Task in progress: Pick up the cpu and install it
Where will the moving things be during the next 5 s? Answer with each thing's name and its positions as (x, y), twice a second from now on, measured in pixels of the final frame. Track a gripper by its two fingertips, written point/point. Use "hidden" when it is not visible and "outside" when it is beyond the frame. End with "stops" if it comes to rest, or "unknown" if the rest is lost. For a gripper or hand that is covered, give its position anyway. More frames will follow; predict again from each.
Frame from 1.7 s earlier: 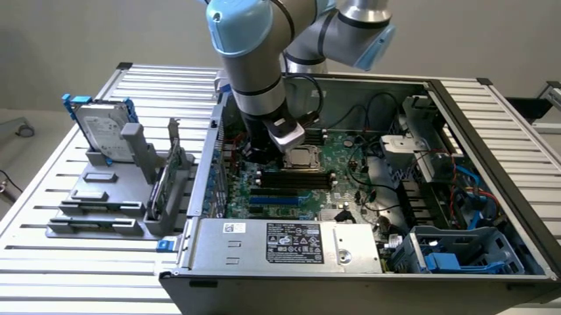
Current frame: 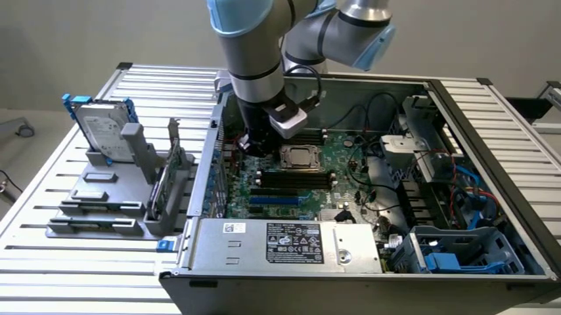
gripper: (276, 160)/(276, 159) (274, 157)/(275, 157) (274, 155)/(274, 155) (273, 154)/(273, 154) (272, 154)/(272, 153) stops

